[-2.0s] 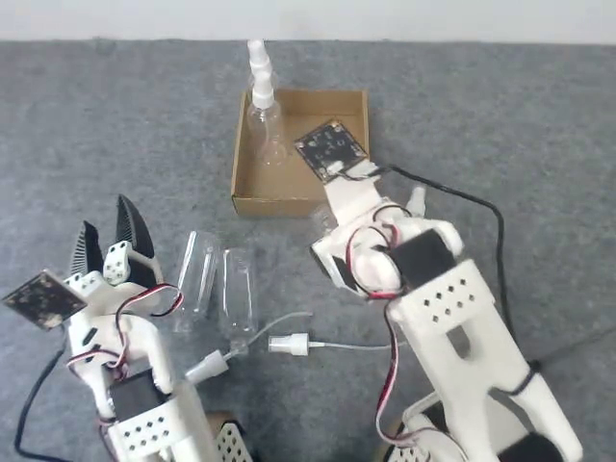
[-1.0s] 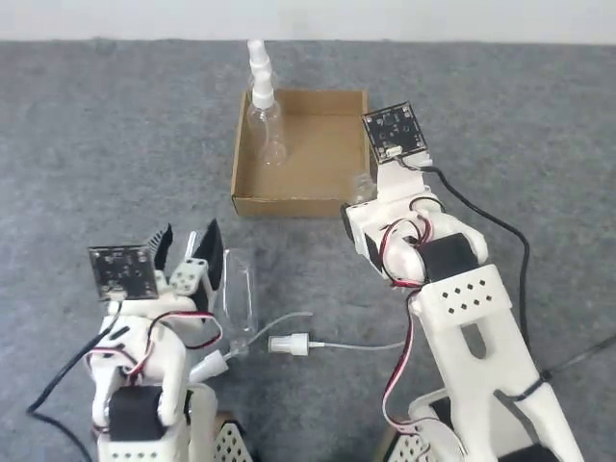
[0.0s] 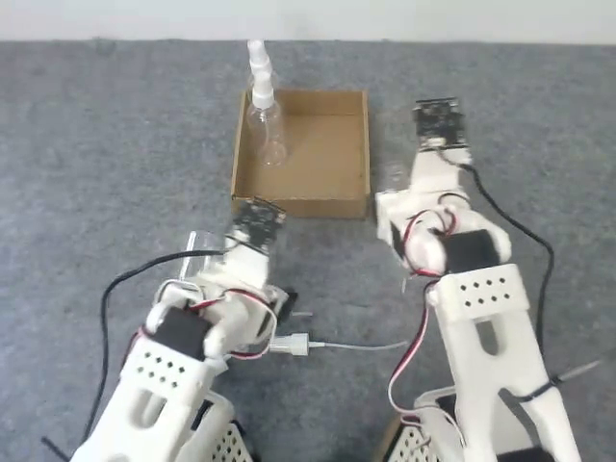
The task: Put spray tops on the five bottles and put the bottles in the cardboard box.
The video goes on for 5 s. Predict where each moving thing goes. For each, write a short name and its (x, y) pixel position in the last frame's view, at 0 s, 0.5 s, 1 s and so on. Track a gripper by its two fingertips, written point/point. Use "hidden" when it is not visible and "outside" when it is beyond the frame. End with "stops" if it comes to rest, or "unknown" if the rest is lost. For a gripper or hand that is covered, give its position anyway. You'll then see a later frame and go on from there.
clear plastic bottle: (397, 211) (439, 205) (439, 205) (439, 205) (439, 205) (439, 203) stops
white spray top with tube: (325, 345) (325, 345) (325, 342) (325, 338) (326, 332) (326, 332) (305, 305) (272, 259) (239, 213) (181, 199) (118, 193)
left gripper: (252, 279)/(295, 295) (289, 318)/(321, 345) (291, 326)/(318, 363) (294, 334)/(312, 371) (297, 337)/(306, 357) (296, 337)/(306, 356) (279, 317)/(291, 333) (251, 283)/(268, 293) (223, 249)/(245, 253) (174, 236)/(196, 233) (120, 227)/(139, 217)
right gripper: (376, 201)/(421, 197) (415, 189)/(462, 196) (415, 189)/(462, 196) (415, 189)/(462, 196) (415, 189)/(462, 196) (415, 187)/(463, 195) stops

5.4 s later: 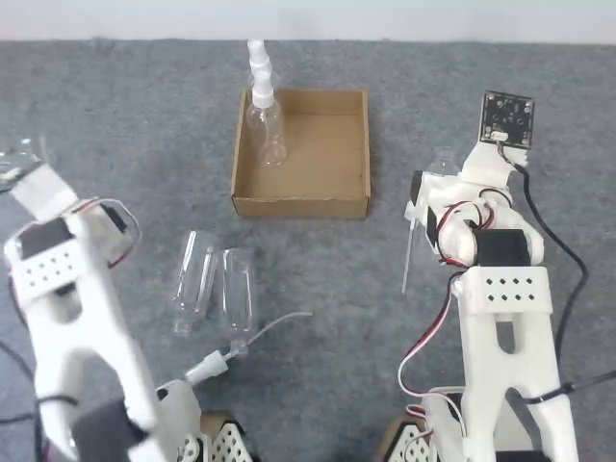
white spray top with tube: (67, 189) (56, 199) (53, 205) (54, 205) (56, 205) stops
left gripper: (77, 220)/(94, 205) (75, 215)/(84, 195) (80, 217)/(83, 196) (80, 218)/(83, 195) (80, 219)/(83, 195) (38, 216)/(48, 184) (9, 209)/(34, 186) (10, 195)/(48, 191) (25, 188)/(60, 197) (43, 188)/(69, 209) (62, 189)/(78, 220)

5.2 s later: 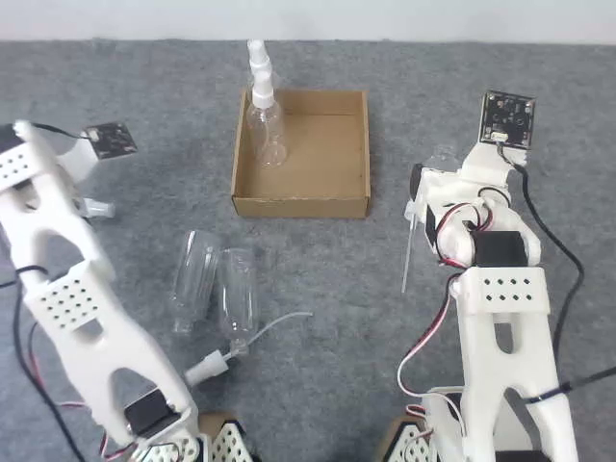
clear plastic bottle: (439, 195) (439, 195) (439, 195) (439, 195) (439, 195) (439, 195) (430, 198) (420, 200) (410, 203) (404, 202) (393, 205)
white spray top with tube: (60, 206) (63, 209) (67, 213) (69, 217) (67, 222) (65, 227) (94, 218) (124, 201) (154, 185) (183, 183) (202, 178)
left gripper: (69, 189)/(82, 224) (79, 193)/(89, 222) (89, 197)/(97, 219) (96, 197)/(103, 215) (99, 193)/(109, 209) (103, 189)/(115, 203) (119, 162)/(136, 169) (136, 141)/(156, 143) (153, 134)/(175, 134) (174, 139)/(197, 136) (186, 141)/(210, 135)
right gripper: (417, 174)/(464, 183) (417, 174)/(464, 183) (417, 174)/(464, 183) (417, 174)/(464, 183) (417, 174)/(464, 183) (417, 174)/(464, 183) (407, 177)/(455, 183) (397, 180)/(445, 184) (387, 183)/(434, 185) (381, 188)/(428, 187) (368, 198)/(415, 190)

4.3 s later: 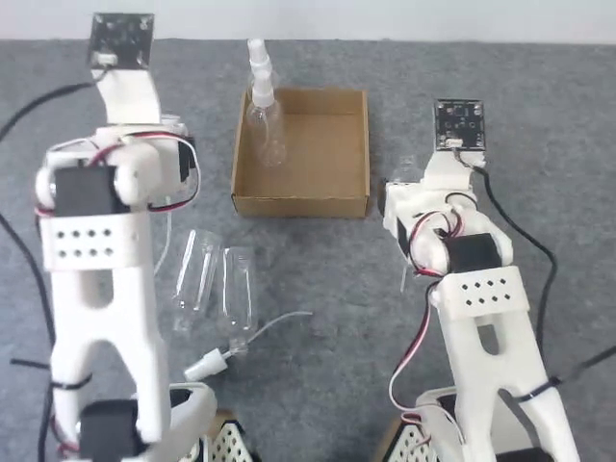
clear plastic bottle: (405, 203) (402, 200) (378, 212) (354, 225) (330, 237) (323, 241) (316, 245) (308, 249) stops
white spray top with tube: (169, 185) (203, 181) (200, 175) (196, 168) (192, 162) (191, 172) (190, 183) (193, 190) (182, 188) (197, 191) (194, 191)
left gripper: (163, 137)/(185, 136) (191, 142)/(216, 137) (180, 140)/(202, 132) (169, 139)/(188, 128) (158, 138)/(174, 123) (153, 152)/(167, 137) (148, 167)/(160, 151) (148, 178)/(160, 162) (133, 177)/(145, 161) (152, 179)/(164, 162) (148, 180)/(161, 163)
right gripper: (382, 186)/(429, 186) (378, 193)/(425, 188) (352, 205)/(399, 194) (326, 218)/(372, 201) (299, 231)/(346, 207) (289, 236)/(333, 209) (278, 241)/(320, 212) (271, 245)/(311, 215) stops

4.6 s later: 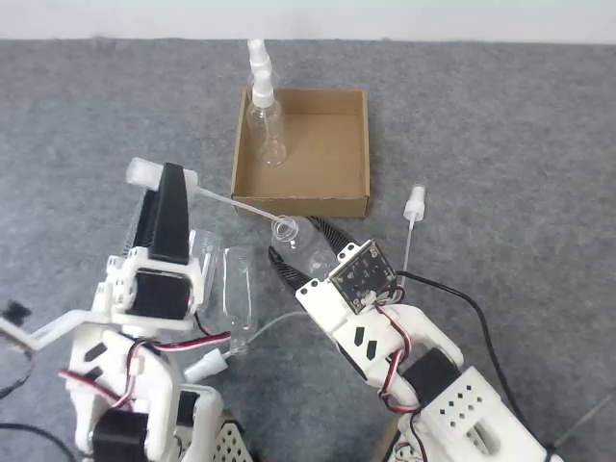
white spray top with tube: (201, 192) (192, 190) (183, 189) (188, 191) (215, 198) (243, 206) (253, 210) (259, 214) (290, 228) (296, 241) (295, 241)
left gripper: (158, 180)/(170, 163) (146, 180)/(158, 163) (133, 179)/(146, 163) (140, 181)/(154, 165) (175, 186)/(191, 171) (210, 191)/(229, 177) (222, 193)/(244, 181) (228, 193)/(254, 186) (262, 206)/(291, 204) (269, 220)/(305, 220) (251, 219)/(305, 227)
right gripper: (269, 246)/(310, 216) (269, 246)/(310, 216) (269, 246)/(310, 216) (269, 246)/(310, 216) (269, 246)/(310, 216) (269, 246)/(310, 216) (269, 247)/(309, 216) (269, 248)/(307, 216) (274, 251)/(312, 216) (279, 254)/(317, 219) (279, 254)/(317, 219)

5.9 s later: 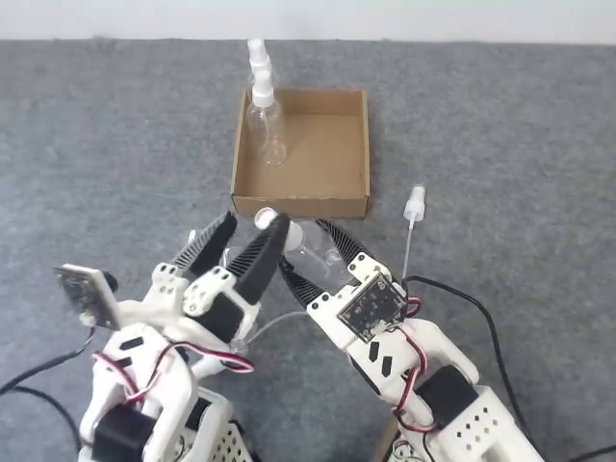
clear plastic bottle: (318, 253) (318, 253) (318, 253) (318, 255) (313, 262) (307, 270) (307, 270) (306, 270) (305, 262) (304, 244) (280, 216)
white spray top with tube: (295, 241) (295, 241) (295, 242) (295, 241) (294, 248) (294, 261) (296, 263) (295, 265) (293, 256) (294, 236) (268, 206)
left gripper: (231, 212)/(285, 214) (228, 203)/(265, 201) (242, 201)/(251, 202) (207, 191)/(217, 191) (215, 189)/(223, 190) (244, 191)/(251, 193) (249, 194)/(256, 196) (234, 194)/(241, 195) (179, 189)/(187, 190) (118, 192)/(126, 192) (121, 194)/(129, 193)
right gripper: (279, 254)/(317, 219) (279, 254)/(317, 219) (279, 254)/(317, 219) (279, 254)/(317, 219) (274, 259)/(311, 225) (266, 269)/(303, 234) (266, 269)/(303, 234) (265, 269)/(302, 233) (263, 261)/(300, 224) (262, 241)/(300, 203) (239, 211)/(278, 174)

